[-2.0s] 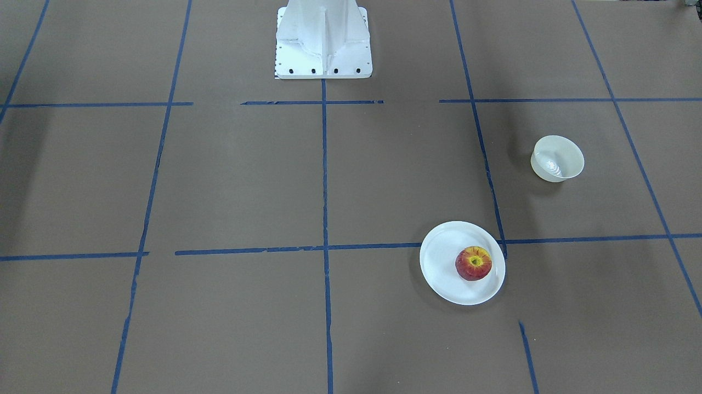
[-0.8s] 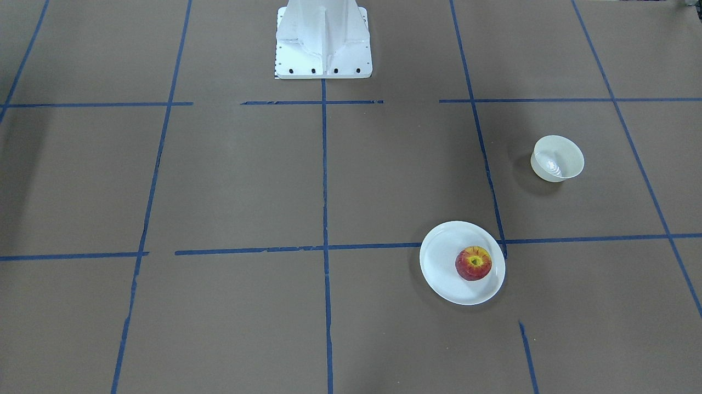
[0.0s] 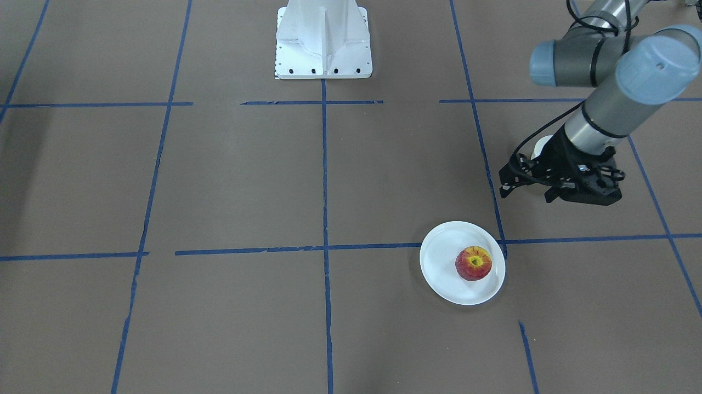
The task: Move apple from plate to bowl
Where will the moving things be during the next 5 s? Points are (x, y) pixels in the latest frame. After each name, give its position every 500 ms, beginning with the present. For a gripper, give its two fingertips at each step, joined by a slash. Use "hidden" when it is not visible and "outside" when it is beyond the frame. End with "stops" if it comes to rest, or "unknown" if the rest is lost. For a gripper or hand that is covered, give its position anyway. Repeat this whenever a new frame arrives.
red and yellow apple: (474, 263) (474, 263) (474, 263) (474, 263) (474, 263) (474, 263) (486, 260) (519, 247) (547, 214) (575, 181) (586, 157)
robot's left gripper: (545, 200)/(503, 195) (507, 236)/(465, 233) (504, 256)/(463, 255) (500, 261)/(460, 260) (492, 259)/(453, 258) (492, 262)/(453, 262) (492, 265)/(461, 265) (534, 242)/(499, 240) (580, 181)/(546, 177) (602, 165)/(571, 162) (596, 161)/(568, 159)

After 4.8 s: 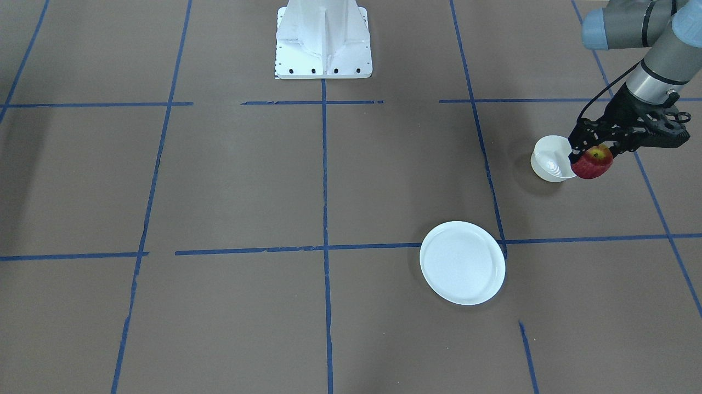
red and yellow apple: (592, 161) (575, 152) (566, 150) (561, 150) (557, 153) (553, 155) stops
robot's left gripper: (602, 163)/(572, 161) (585, 155)/(559, 153) (573, 151)/(548, 149) (572, 152)/(548, 151) (577, 152)/(545, 150) (574, 146)/(541, 142) (624, 142)/(586, 131) outside/(659, 128) outside outside outside

